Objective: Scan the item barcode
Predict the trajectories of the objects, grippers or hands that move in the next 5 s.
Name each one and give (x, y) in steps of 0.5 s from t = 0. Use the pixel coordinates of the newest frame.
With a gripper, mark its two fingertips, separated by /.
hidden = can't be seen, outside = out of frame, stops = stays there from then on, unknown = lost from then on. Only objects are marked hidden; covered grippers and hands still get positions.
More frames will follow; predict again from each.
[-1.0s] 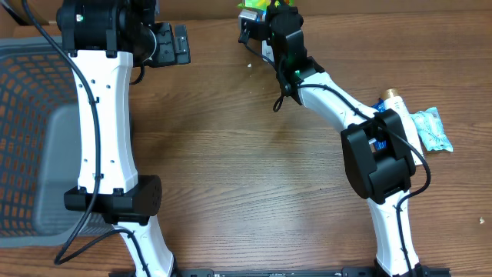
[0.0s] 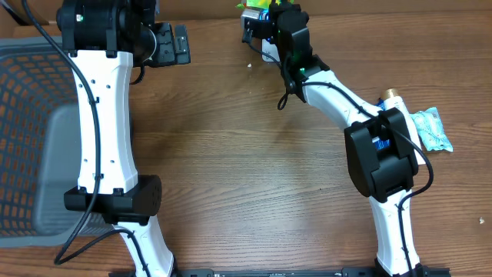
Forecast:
green snack bag: (266, 2) (268, 6) (270, 55) (287, 113) (392, 101) (393, 108) (394, 115) stops
robot's right gripper: outside (278, 7)/(278, 7) (267, 62)/(267, 62) (306, 110)/(306, 110) (405, 107)/(405, 107) (396, 96)/(428, 114) (412, 92)/(458, 97) (411, 92)/(460, 94) (375, 123)/(427, 108) (350, 160)/(393, 146) (346, 166)/(387, 151)

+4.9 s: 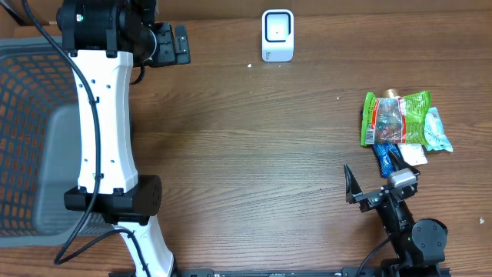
robot's left gripper: (141, 59)/(186, 52) (141, 59)/(186, 52) (141, 59)/(186, 53) (163, 103)/(208, 102) (128, 132)/(173, 122) (130, 177)/(170, 165) (132, 166)/(171, 158) (136, 163)/(178, 164) stops

